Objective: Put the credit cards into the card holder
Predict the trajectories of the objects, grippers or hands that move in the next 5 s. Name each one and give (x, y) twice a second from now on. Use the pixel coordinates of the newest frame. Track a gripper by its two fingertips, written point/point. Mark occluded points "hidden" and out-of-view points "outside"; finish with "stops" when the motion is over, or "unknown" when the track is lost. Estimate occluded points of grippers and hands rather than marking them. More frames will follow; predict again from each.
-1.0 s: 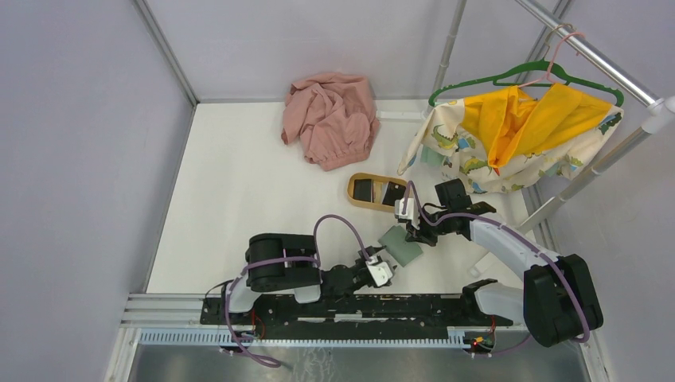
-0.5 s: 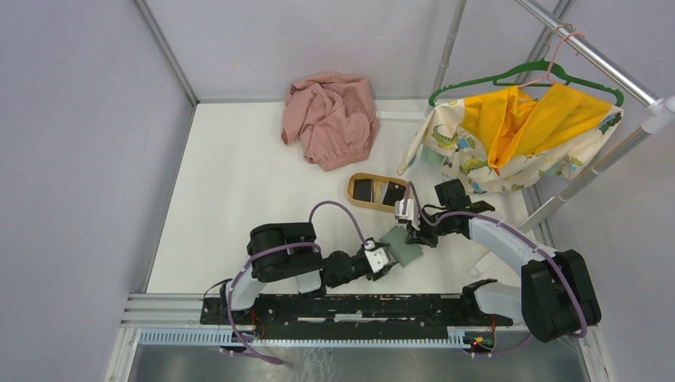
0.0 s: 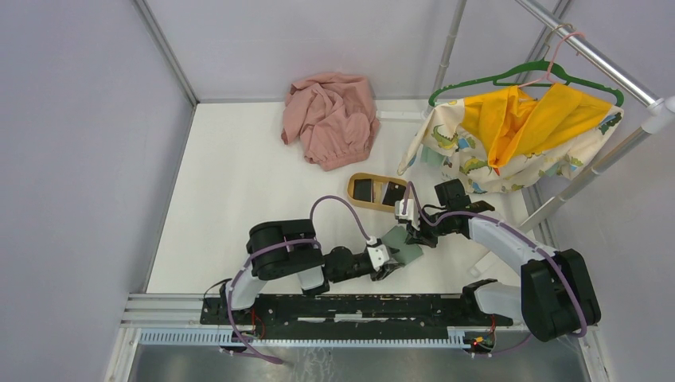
robot's left gripper: (401, 251)/(405, 263) (403, 247)/(405, 253) (403, 247)/(405, 251) (402, 246)/(404, 249) (399, 243)/(399, 243) (398, 242)/(398, 242) (398, 241)/(398, 241) (399, 241)/(399, 241) (400, 238)/(400, 238) (397, 240)/(397, 240) (393, 242)/(393, 242)

